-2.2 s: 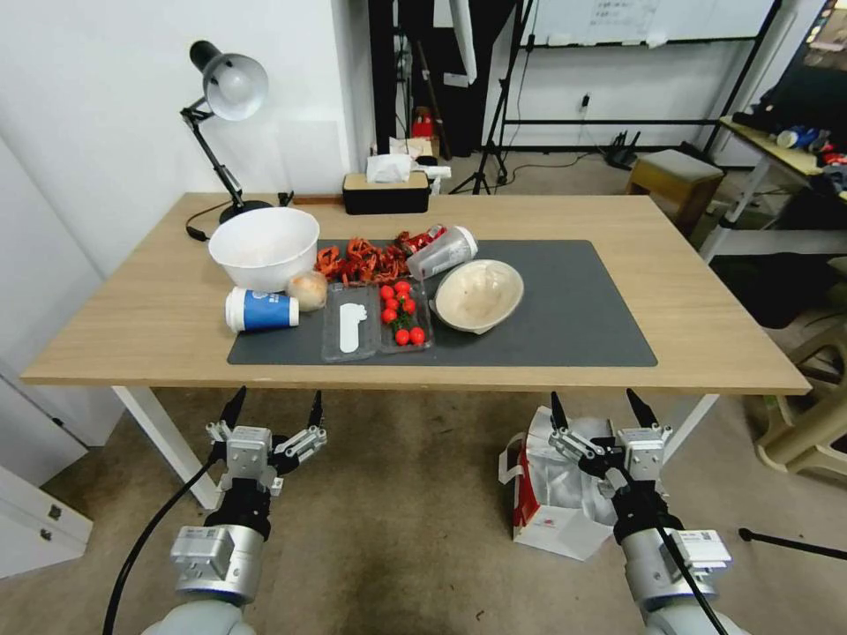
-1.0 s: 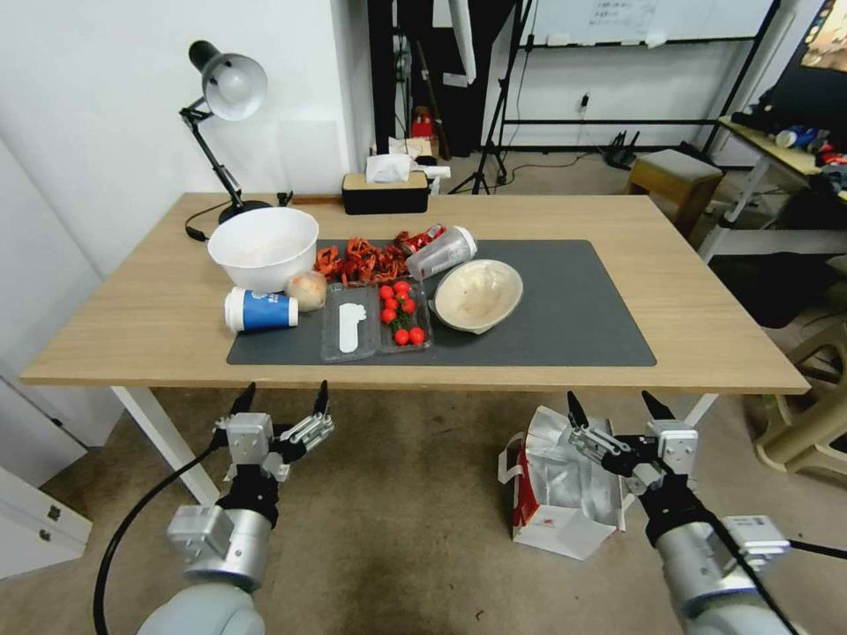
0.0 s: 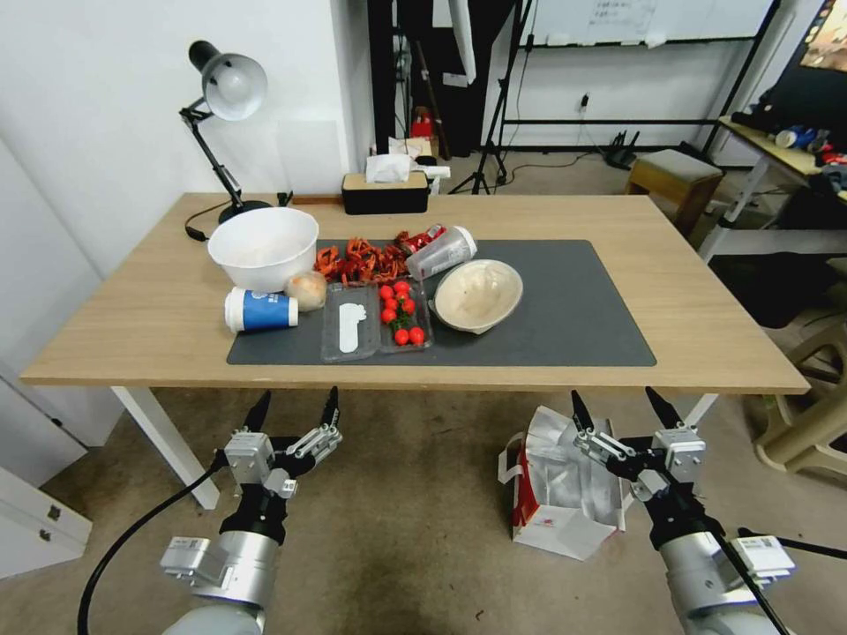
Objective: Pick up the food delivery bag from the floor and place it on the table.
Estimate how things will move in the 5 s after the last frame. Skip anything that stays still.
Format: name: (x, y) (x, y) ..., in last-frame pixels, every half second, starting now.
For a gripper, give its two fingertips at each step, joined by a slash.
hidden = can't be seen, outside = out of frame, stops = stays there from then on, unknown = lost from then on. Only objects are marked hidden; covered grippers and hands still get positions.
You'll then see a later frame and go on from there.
red and white delivery bag: (566, 484) (566, 484) (569, 481) (572, 477) (574, 473) (577, 470) (579, 467) (582, 463) (585, 459) (587, 454) (590, 450)
robot's left gripper: (273, 392)/(337, 388) (273, 400)/(335, 395) (273, 410)/(335, 406) (275, 411)/(336, 407) (270, 410)/(332, 407) stops
robot's right gripper: (647, 389)/(576, 393) (648, 395)/(576, 398) (640, 404)/(571, 406) (636, 405)/(568, 407) (635, 406)/(567, 409) (632, 406)/(565, 410) (632, 407)/(564, 410) stops

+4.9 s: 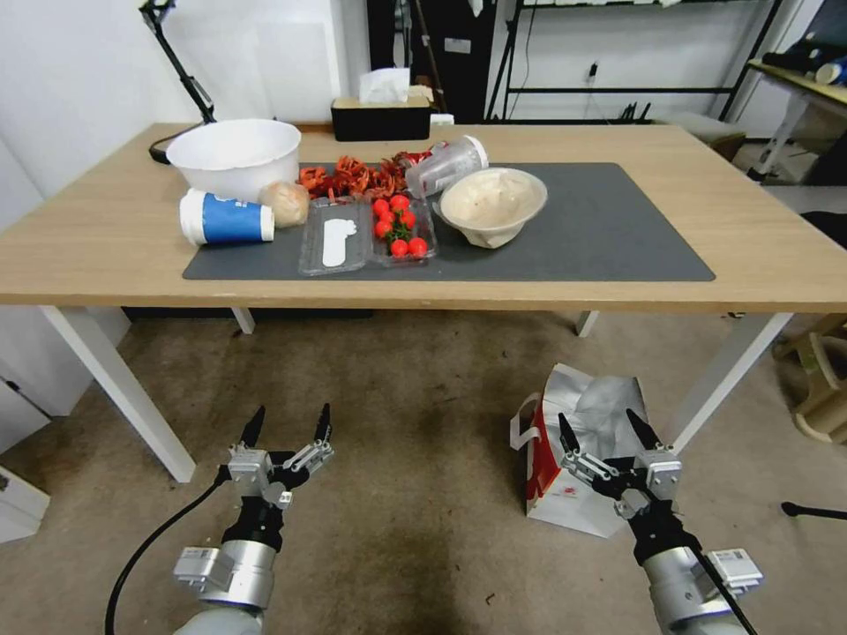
red and white delivery bag: (589, 451) (592, 447) (596, 443) (601, 437) (603, 433) (607, 427) (611, 422) (614, 418) stops
robot's right gripper: (628, 411)/(562, 416) (629, 413)/(563, 418) (628, 411)/(562, 415) (627, 407)/(561, 413) (626, 406)/(560, 412) (626, 406)/(560, 412) (628, 406)/(561, 412) (627, 407)/(561, 413) (626, 409)/(560, 414) (626, 409)/(560, 415) (653, 391)/(584, 397)

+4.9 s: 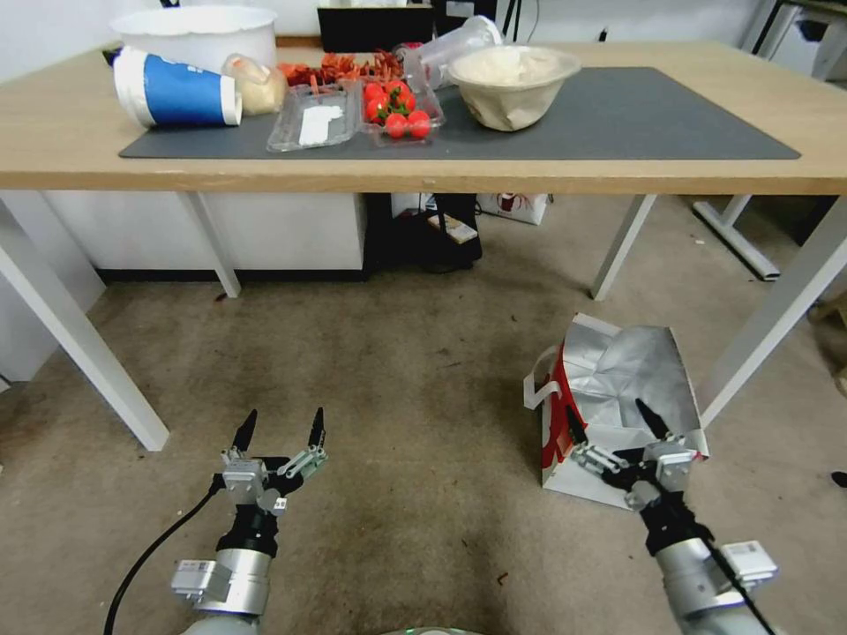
red and white delivery bag: (617, 413) (617, 413) (617, 413) (617, 413) (617, 413) (621, 413) (623, 414) (621, 412) (601, 417) (569, 442) (627, 525)
robot's left gripper: (259, 411)/(322, 409) (255, 411)/(319, 409) (259, 415)/(322, 413) (259, 414)/(322, 411) (260, 417)/(323, 413) (258, 418)/(322, 413) (255, 416)/(319, 412) (253, 415)/(317, 410) (250, 413)/(315, 408) (246, 412)/(311, 406) (238, 410)/(304, 401)
robot's right gripper: (637, 401)/(570, 408) (804, 378)/(721, 378) (773, 389)/(702, 388) (731, 397)/(667, 400) (719, 400)/(658, 405) (710, 412)/(652, 416) (692, 420)/(663, 421) (680, 420)/(680, 420) (658, 392)/(657, 392) (618, 389)/(618, 389) (637, 427)/(637, 427)

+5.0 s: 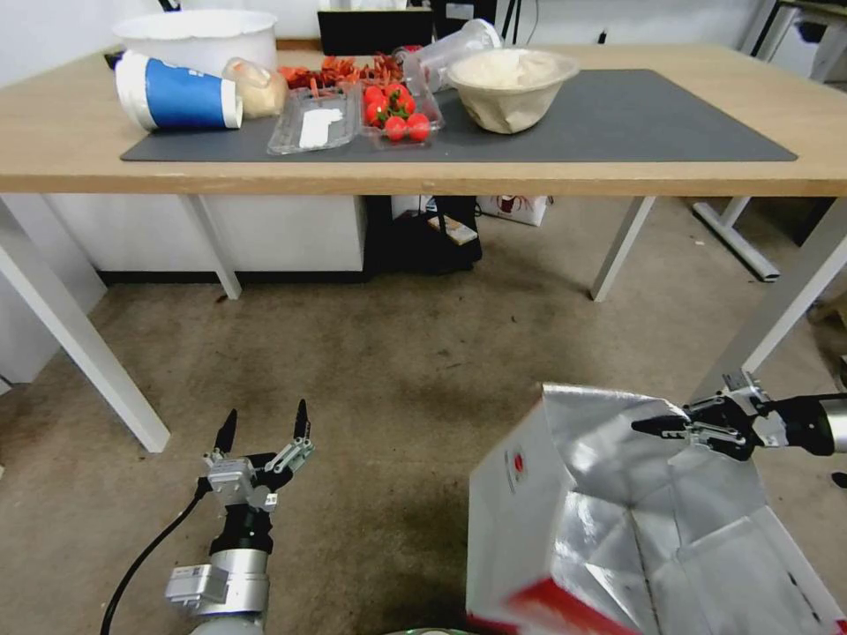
red and white delivery bag: (633, 532) (627, 534) (613, 544) (610, 552) (614, 558) (618, 564) (618, 569) (618, 569) stops
robot's right gripper: (638, 428)/(638, 428) (636, 437)/(636, 437) (626, 442)/(626, 443) (623, 446)/(623, 446) (624, 448)/(625, 448) (624, 453)/(624, 453) (624, 459)/(624, 459) stops

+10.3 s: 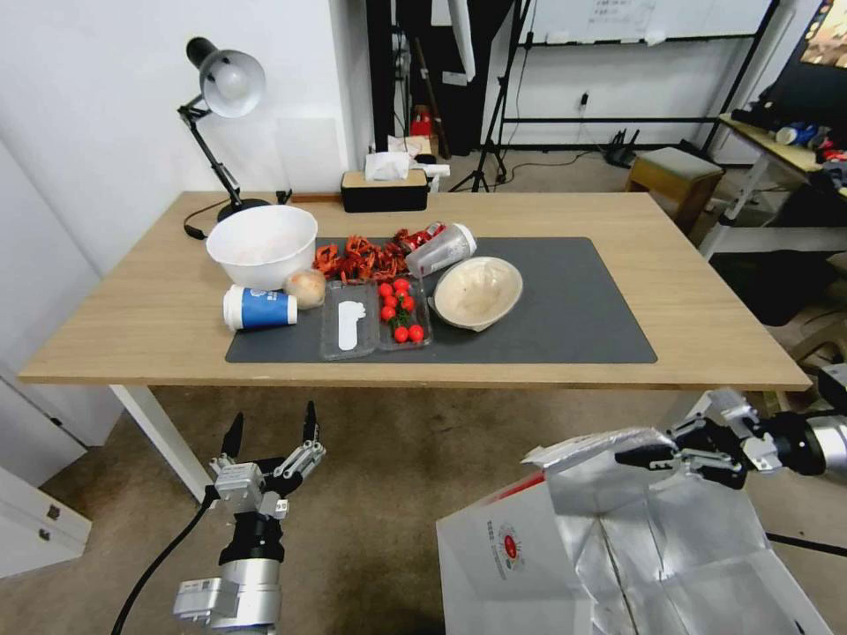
red and white delivery bag: (619, 581) (648, 550) (636, 403) (615, 269) (615, 180) (638, 173) (627, 221) (632, 216) (627, 220) (625, 226) (621, 239)
robot's right gripper: (621, 459)/(621, 459) (661, 400)/(661, 400) (686, 308)/(686, 308) (692, 171)/(692, 171) (741, 125)/(741, 124) (744, 172)/(744, 172) (725, 190)/(725, 190) (729, 192)/(729, 192) (724, 192)/(724, 192) (722, 196)/(721, 193) (728, 200)/(710, 172)

